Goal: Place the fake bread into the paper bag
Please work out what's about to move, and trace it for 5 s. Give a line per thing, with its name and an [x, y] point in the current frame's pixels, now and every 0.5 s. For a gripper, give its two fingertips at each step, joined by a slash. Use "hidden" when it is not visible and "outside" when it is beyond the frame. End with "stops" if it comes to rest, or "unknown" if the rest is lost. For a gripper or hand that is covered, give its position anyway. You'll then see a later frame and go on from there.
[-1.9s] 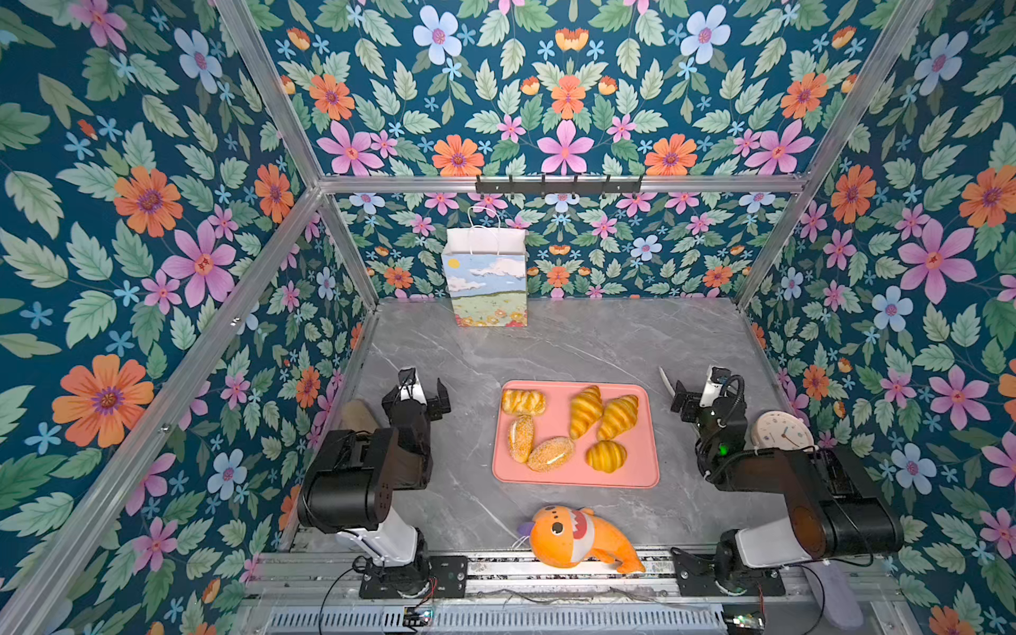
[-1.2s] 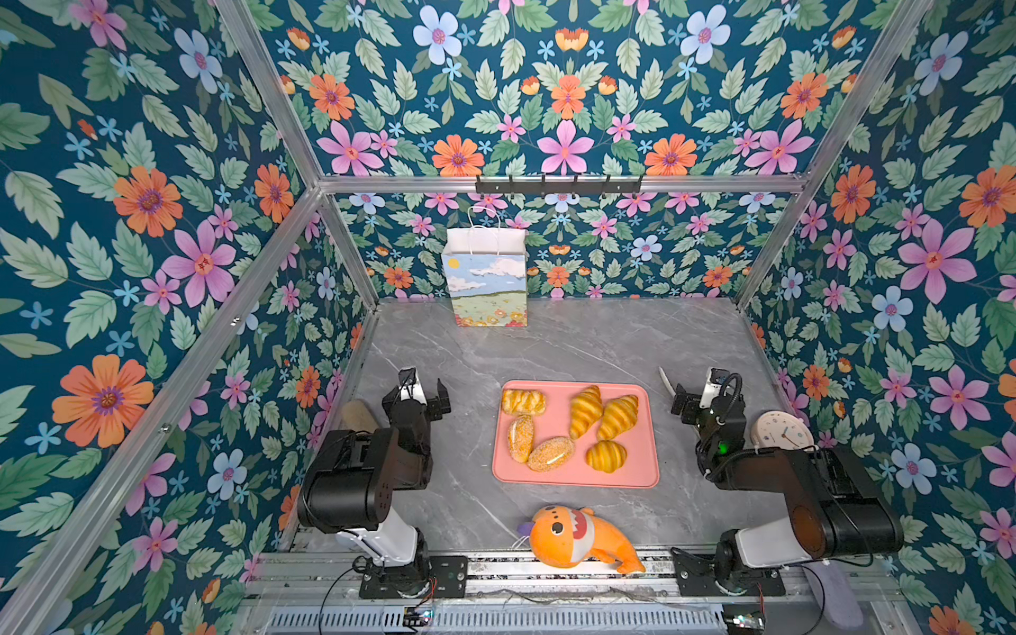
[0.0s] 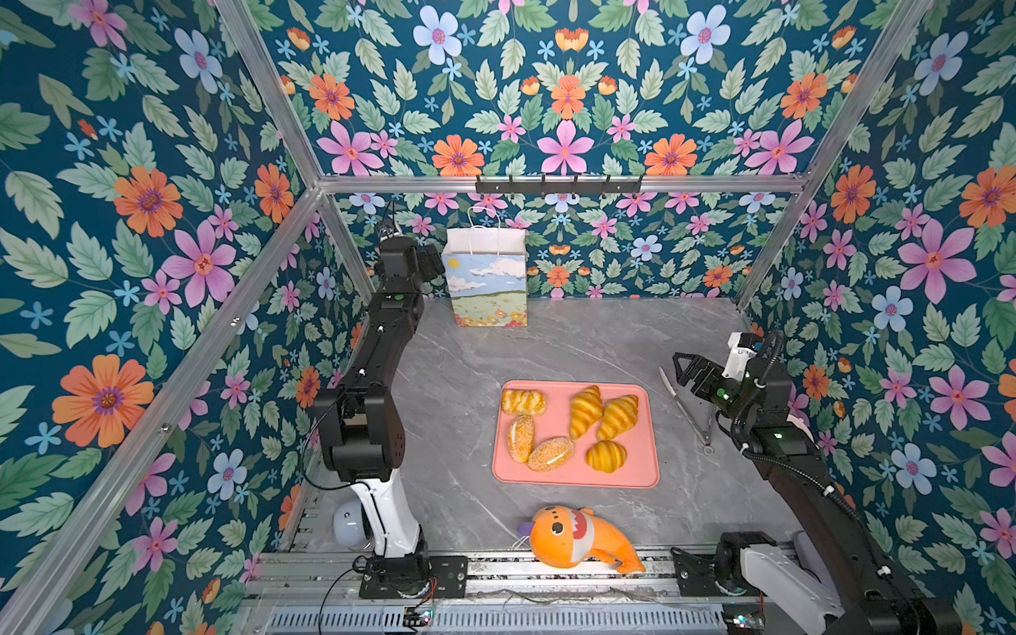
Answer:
paper bag with landscape print: [487, 278] [487, 278] [487, 278] [487, 278] [487, 278] [490, 280] [491, 281] [492, 281] [495, 282] [501, 284] [524, 293]
robot's left gripper: [392, 260]/[427, 248] [413, 239]/[437, 232] [427, 241]/[442, 238] [438, 242]/[443, 241] [441, 242]/[442, 242] [447, 244]/[447, 244] [452, 245]/[455, 244] [434, 250]/[453, 244] [442, 253]/[450, 251] [452, 256]/[452, 256] [494, 275]/[494, 275]
robot's right gripper: [676, 355]/[706, 370] [673, 355]/[703, 369] [671, 359]/[701, 374] [671, 360]/[700, 375] [669, 361]/[699, 377] [669, 361]/[698, 377] [670, 363]/[700, 379] [669, 365]/[699, 381] [668, 367]/[696, 384] [671, 369]/[700, 385] [676, 377]/[707, 394]

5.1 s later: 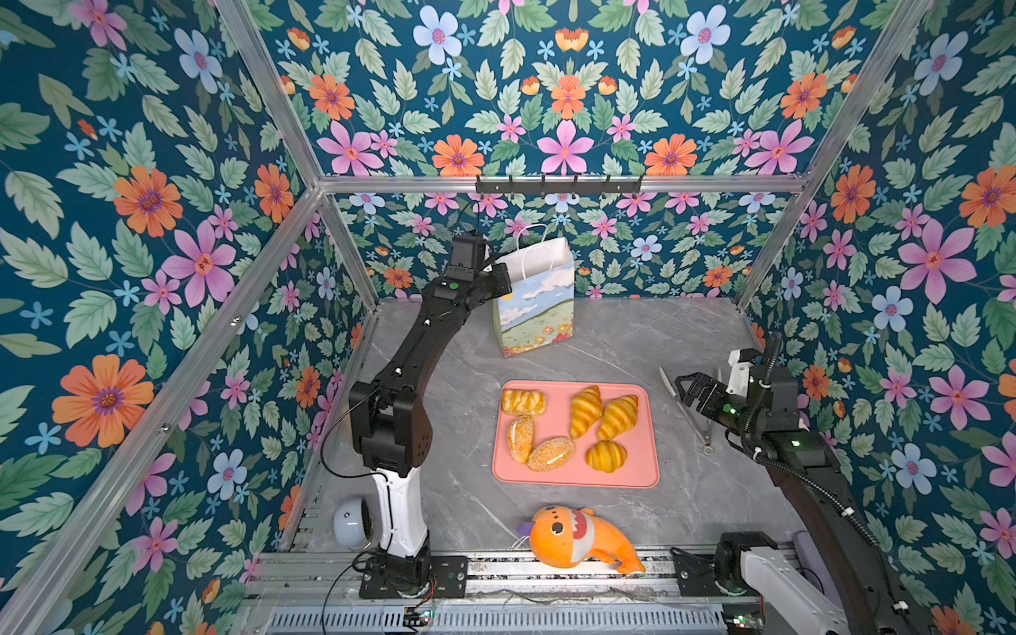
paper bag with landscape print: [533, 297] [561, 320] [572, 329] stops
metal tongs with white tips: [697, 405] [697, 405] [697, 405] [697, 405] [697, 405] [696, 404] [695, 402] [694, 400] [691, 401] [685, 386] [667, 409]
robot's left gripper: [503, 279]/[503, 279] [532, 298]/[532, 298] [525, 302]/[539, 299] [492, 297]/[514, 292] [492, 311]/[514, 308] [497, 313]/[518, 312] [497, 311]/[518, 310] [497, 311]/[518, 310] [499, 311]/[520, 311] [530, 312]/[551, 321] [587, 345]/[600, 372]
robot's right gripper: [677, 380]/[709, 397] [682, 396]/[716, 414] [682, 408]/[718, 427] [684, 419]/[722, 440] [689, 417]/[728, 436] [682, 414]/[720, 428] [678, 411]/[714, 424] [683, 416]/[706, 424] [682, 419]/[691, 423] [679, 399]/[686, 403] [661, 420]/[667, 423]

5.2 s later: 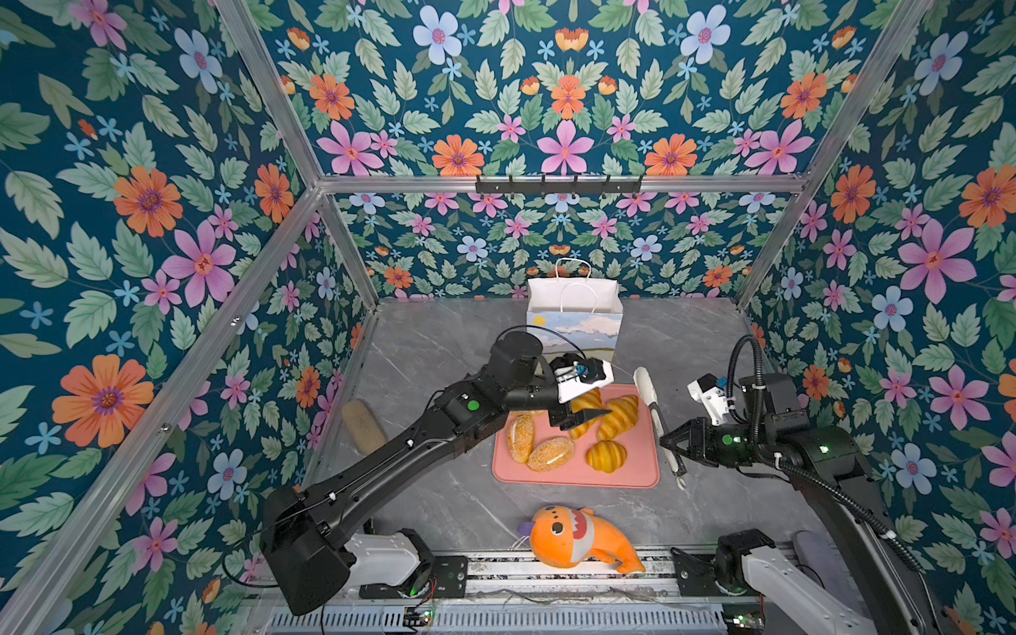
metal tongs with white tips: [659, 422] [638, 457] [625, 455] [622, 453] [619, 449] [619, 447] [619, 444] [621, 444] stops
robot's left gripper: [603, 373]/[611, 410] [628, 413]/[621, 450] [617, 425]/[610, 454] [617, 425]/[613, 442] [615, 429]/[612, 440] [613, 432]/[610, 441] [612, 432]/[609, 441] [614, 430]/[611, 439] [617, 426]/[613, 442] [610, 422]/[605, 451] [620, 430]/[616, 453]
robot's right gripper: [660, 441]/[666, 443] [634, 470]/[640, 470] [628, 464]/[634, 464] [625, 462]/[631, 463] [625, 460]/[634, 460] [622, 460]/[632, 460] [621, 461]/[633, 461] [623, 463]/[634, 463] [627, 464]/[634, 464] stops

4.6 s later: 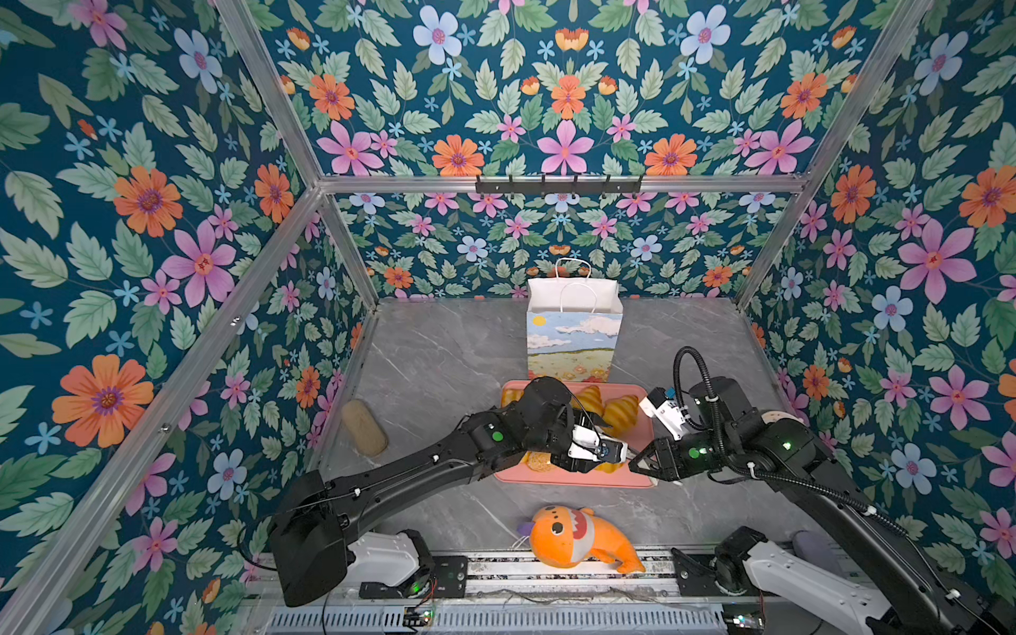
metal tongs with white tips: [627, 446] [629, 446] [627, 445] [625, 444] [625, 443] [628, 447] [640, 439] [654, 430] [650, 422] [641, 418] [636, 416]
robot's left gripper: [611, 428]/[606, 457] [620, 431]/[618, 449] [616, 435]/[614, 445] [615, 435]/[613, 444] [617, 431]/[614, 444] [619, 418]/[613, 453] [594, 400]/[595, 436] [518, 357]/[540, 371] [500, 366]/[523, 374] stops
robot's right gripper: [629, 466]/[635, 465] [631, 466]/[638, 465] [628, 463]/[640, 460] [626, 460]/[638, 458] [626, 461]/[632, 460] [629, 466]/[635, 465] [653, 460]/[661, 458] [665, 448]/[675, 447] [655, 441]/[672, 443] [645, 433]/[664, 437] [638, 432]/[658, 437]

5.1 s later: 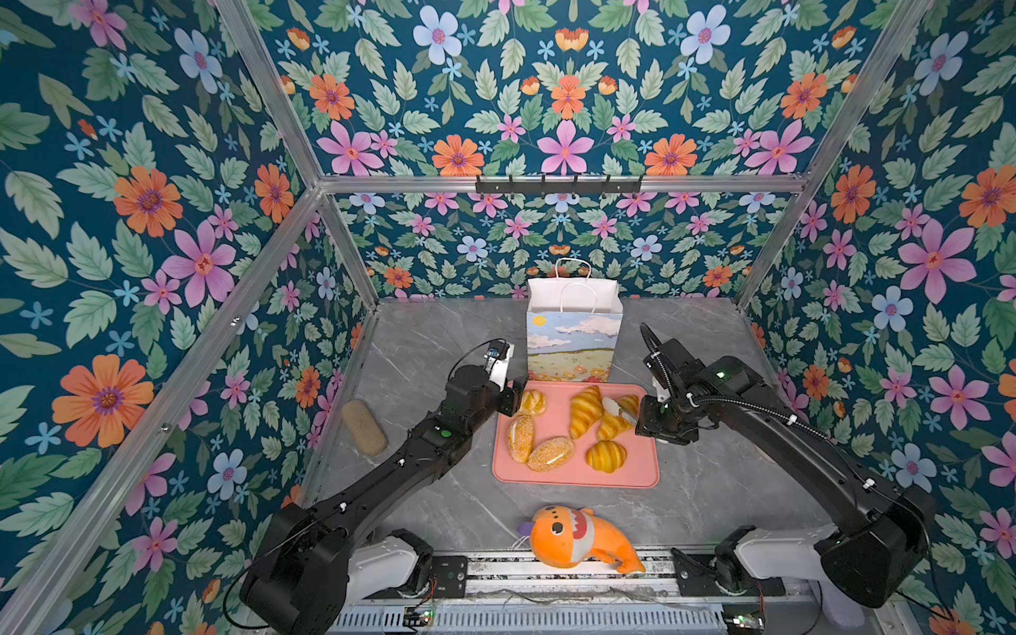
metal tongs with white tips: [635, 416] [635, 416] [634, 414] [632, 411] [631, 410] [642, 401] [661, 370] [679, 326] [675, 299] [658, 284] [645, 282]
striped fake croissant: [618, 416] [618, 416] [618, 416] [617, 417] [616, 417] [622, 400] [635, 359] [649, 308] [641, 279] [619, 265] [606, 270]
robot's left gripper: [504, 368]/[526, 376] [505, 370]/[527, 379] [506, 373]/[527, 381] [506, 373]/[527, 382] [506, 374]/[527, 382] [509, 362]/[530, 371] [514, 309]/[538, 313] [516, 296]/[538, 297] [510, 294]/[531, 294] stops
robot's right gripper: [638, 432]/[658, 437] [637, 431]/[658, 436] [634, 429]/[654, 434] [632, 427]/[650, 432] [630, 425]/[646, 428] [637, 421]/[650, 423] [682, 389]/[695, 389] [706, 348]/[720, 345] [688, 316]/[700, 310] [677, 299]/[687, 290] [668, 302]/[677, 292]

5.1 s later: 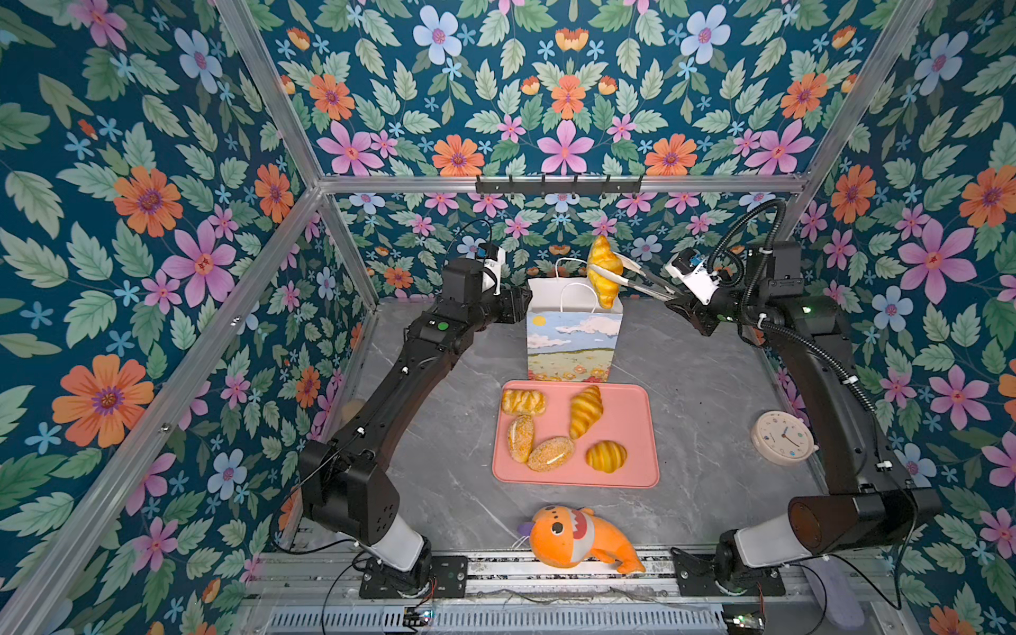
metal tongs with white tips: [643, 283] [638, 284] [633, 292] [632, 293] [629, 297] [624, 301] [621, 302] [636, 298] [655, 298] [669, 336] [656, 402]
striped fake croissant: [603, 271] [600, 275] [594, 283] [592, 283] [589, 285] [583, 290] hidden hidden hidden hidden hidden
robot's left gripper: [510, 294]/[530, 294] [510, 296]/[531, 296] [510, 296]/[531, 296] [513, 296]/[533, 297] [515, 286]/[535, 287] [515, 286]/[534, 287] [516, 289]/[535, 289] [515, 290]/[534, 289] [507, 291]/[527, 292] [492, 307]/[513, 307] [484, 328]/[505, 328]
robot's right gripper: [668, 302]/[676, 292] [664, 303]/[671, 293] [659, 310]/[666, 299] [660, 310]/[667, 298] [657, 313]/[664, 301] [650, 319]/[657, 306] [646, 322]/[654, 307] [651, 318]/[660, 303] [678, 321]/[691, 308] [692, 357]/[706, 352] [672, 435]/[685, 431]

